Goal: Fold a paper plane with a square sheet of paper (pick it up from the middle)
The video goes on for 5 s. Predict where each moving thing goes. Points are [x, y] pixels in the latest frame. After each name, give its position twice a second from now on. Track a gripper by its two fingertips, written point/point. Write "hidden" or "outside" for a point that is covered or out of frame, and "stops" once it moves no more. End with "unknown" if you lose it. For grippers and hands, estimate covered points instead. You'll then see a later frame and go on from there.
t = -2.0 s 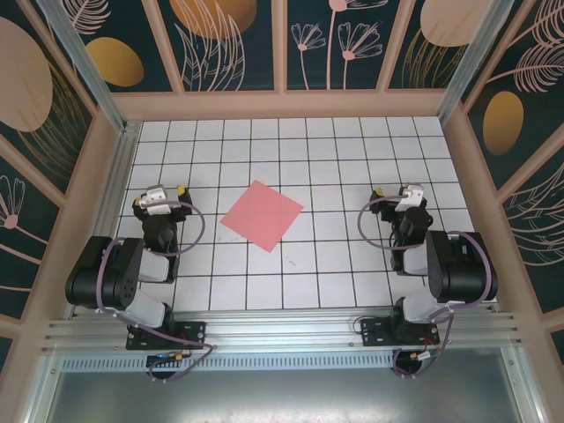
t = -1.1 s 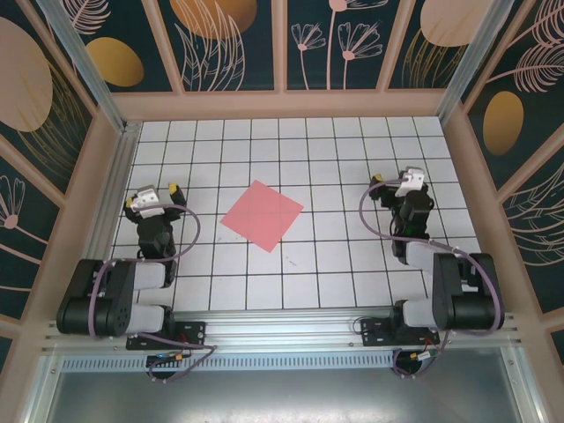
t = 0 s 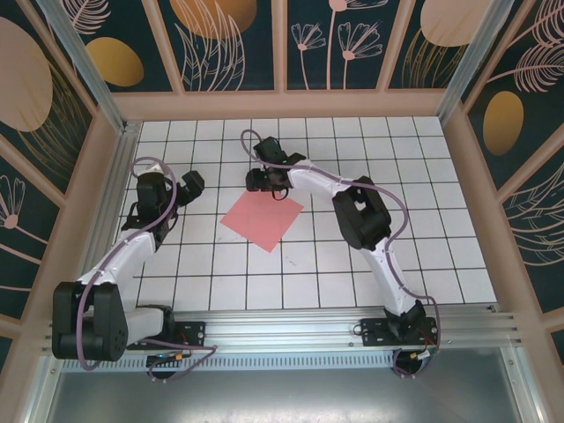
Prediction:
pink paper sheet: [263, 215] [264, 216] [280, 228] [280, 228] [280, 228] [281, 228] [281, 227] [281, 224] [282, 222] [284, 224] [281, 216]
robot's left gripper: [172, 192]/[196, 177] [177, 195]/[200, 181] [193, 201]/[213, 187] [238, 223]/[249, 216] [251, 227]/[254, 224] [251, 230]/[252, 230] [255, 227]/[255, 227] [256, 226]/[257, 226] [262, 223]/[262, 223] [266, 223]/[266, 223] [247, 220]/[253, 216]
robot's right gripper: [252, 185]/[266, 184] [255, 189]/[270, 189] [292, 208]/[308, 211] [283, 205]/[307, 209] [281, 217]/[306, 218] [282, 218]/[307, 218] [275, 220]/[300, 221] [268, 218]/[295, 221] [271, 217]/[295, 221] [280, 220]/[293, 222] [284, 214]/[289, 217]

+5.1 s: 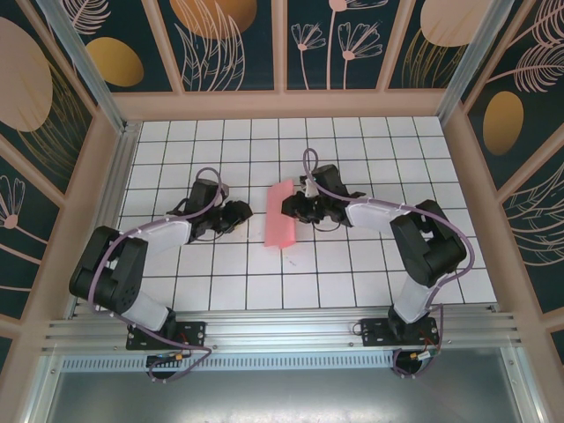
pink paper sheet: [280, 214] [277, 207] [275, 205] [273, 204] [271, 205] [268, 212] [271, 222] [271, 225] [272, 226] stops
robot's left gripper: [245, 220]/[252, 214] [249, 208]/[257, 201] [255, 210]/[259, 205] [260, 207]/[261, 202] [264, 206]/[264, 205] [262, 208]/[262, 208] [265, 220]/[265, 220] [264, 223]/[265, 223] [255, 224]/[262, 220] stops
robot's right gripper: [281, 211]/[286, 213] [277, 202]/[280, 205] [276, 200]/[279, 203] [274, 199]/[276, 202] [273, 201]/[275, 205] [284, 208]/[296, 216] [274, 211]/[289, 214] [276, 220]/[287, 221] [279, 221]/[287, 222] [281, 222]/[287, 222] [284, 222]/[289, 222]

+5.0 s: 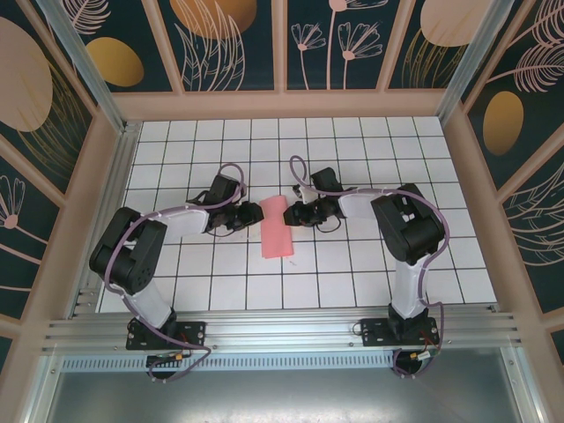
robot's left gripper: [255, 220]/[262, 217] [257, 212]/[259, 210] [257, 212]/[260, 211] [256, 215]/[259, 214] [256, 213]/[258, 212] [254, 210]/[257, 209] [255, 208]/[258, 206] [255, 208]/[259, 207] [257, 209]/[260, 208] [261, 213]/[264, 211] [262, 224]/[265, 222]

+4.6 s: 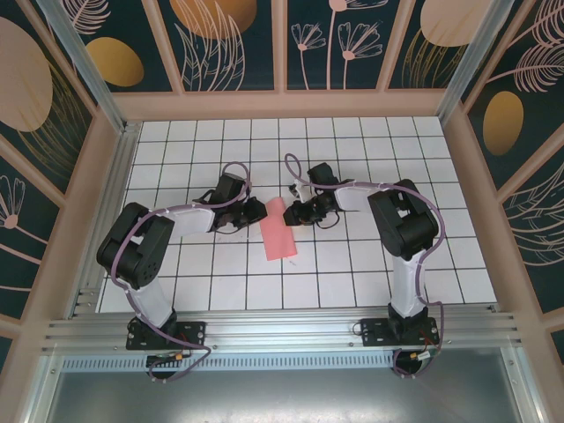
robot's left gripper: [262, 215]/[265, 214] [262, 223]/[265, 222] [261, 223]/[264, 222] [261, 223]/[264, 222] [261, 223]/[264, 222] [273, 206]/[276, 205] [283, 208]/[284, 207] stops
robot's right gripper: [284, 224]/[289, 223] [284, 223]/[289, 223] [289, 210]/[297, 211] [277, 220]/[281, 220] [284, 223]/[288, 223] [286, 223]/[288, 223] [287, 223]/[287, 223] [287, 223]/[287, 223] [287, 226]/[288, 225] [290, 239]/[292, 239] [297, 263]/[298, 263]

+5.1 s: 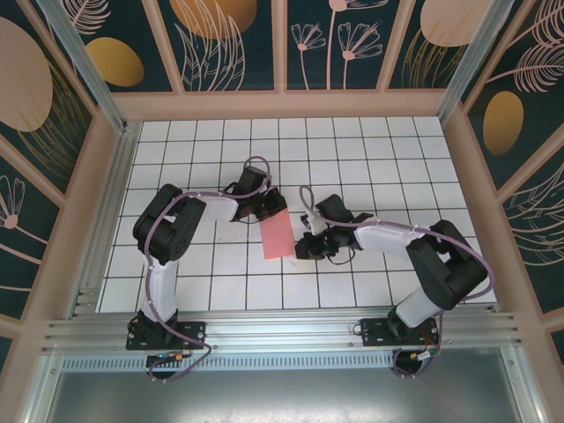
robot's left gripper: [284, 207]/[284, 206] [283, 207]/[284, 206] [282, 207]/[284, 206] [287, 201]/[289, 200] [283, 209]/[285, 208] [283, 201]/[286, 199] [280, 193]/[284, 192] [229, 164]/[243, 156] [222, 216]/[239, 206] [241, 237]/[256, 227] [244, 241]/[258, 231]
robot's right gripper: [296, 256]/[298, 257] [286, 236]/[287, 236] [294, 252]/[295, 253] [292, 252]/[293, 252] [292, 252]/[293, 252] [291, 248]/[292, 249] [290, 248]/[292, 248] [280, 213]/[288, 214] [286, 222]/[290, 222] [288, 222]/[290, 222] [285, 217]/[292, 218]

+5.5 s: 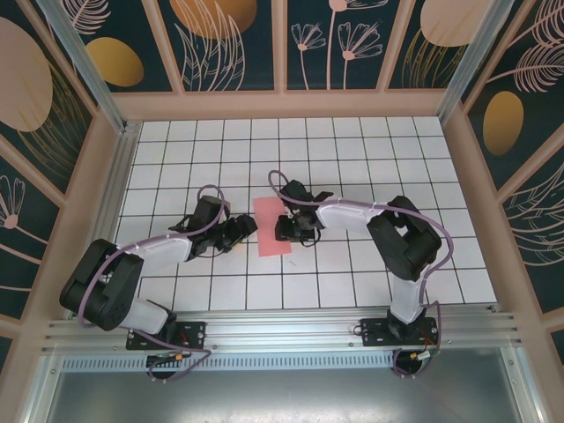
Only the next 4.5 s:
robot's left gripper: [242, 239]/[255, 228] [239, 239]/[253, 229] [240, 239]/[254, 228] [249, 246]/[263, 236] [255, 250]/[265, 244] [256, 246]/[257, 246] [254, 247]/[254, 246] [257, 244]/[262, 240] [265, 234]/[271, 229] [269, 233]/[276, 226]
robot's right gripper: [281, 238]/[291, 238] [277, 235]/[286, 236] [281, 222]/[287, 223] [281, 222]/[288, 223] [281, 222]/[287, 223] [280, 222]/[287, 223] [278, 229]/[282, 229] stops

